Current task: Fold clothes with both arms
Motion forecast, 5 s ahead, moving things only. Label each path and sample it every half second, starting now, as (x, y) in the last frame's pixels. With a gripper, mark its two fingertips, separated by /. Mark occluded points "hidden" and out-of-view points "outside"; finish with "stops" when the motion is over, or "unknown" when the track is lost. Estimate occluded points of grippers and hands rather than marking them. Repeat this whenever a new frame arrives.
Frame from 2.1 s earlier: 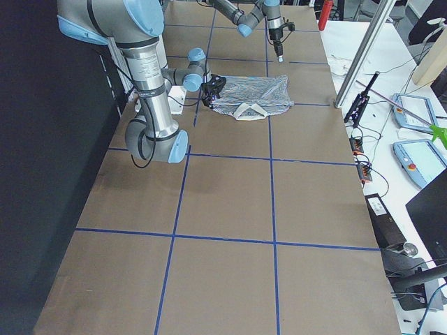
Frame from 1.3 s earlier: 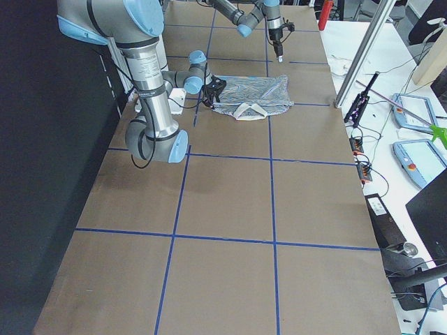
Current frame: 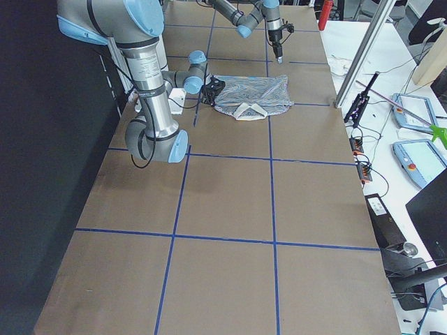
striped polo shirt: (252, 96) (253, 96) (253, 96) (253, 96) (253, 96) (250, 97) (239, 97) (241, 99) (246, 100) (249, 100) (250, 100)
robot's left gripper: (278, 62)/(280, 65) (268, 64)/(270, 66) (236, 68)/(238, 70) (217, 73)/(221, 75) (214, 76)/(216, 78) (215, 78)/(215, 78) (206, 73)/(206, 73) (207, 66)/(207, 66) (231, 66)/(232, 66) (257, 72)/(257, 73) (274, 70)/(277, 73)
robot's right gripper: (214, 106)/(214, 107) (214, 103)/(214, 103) (214, 101)/(214, 102) (215, 101)/(215, 101) (215, 101)/(215, 101) (215, 102)/(215, 102) (203, 101)/(203, 101) (211, 92)/(210, 93) (240, 92)/(240, 92) (263, 98)/(263, 99) (279, 98)/(274, 104)

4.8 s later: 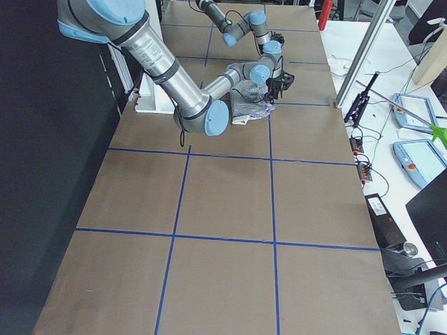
robot's left gripper: (271, 73)/(271, 74) (273, 64)/(276, 67) (267, 48)/(268, 51) (268, 21)/(264, 25) (267, 7)/(264, 11) (266, 0)/(262, 5) outside/(257, 4) outside/(255, 3) outside/(253, 1) outside/(246, 2) outside/(243, 2)
robot's right gripper: (274, 100)/(272, 104) (283, 99)/(275, 110) (286, 126)/(282, 141) (283, 168)/(286, 186) (266, 195)/(272, 217) (259, 207)/(264, 229) (252, 212)/(258, 234) (247, 212)/(252, 235) (249, 199)/(253, 222) (248, 198)/(252, 221) (245, 204)/(249, 227)

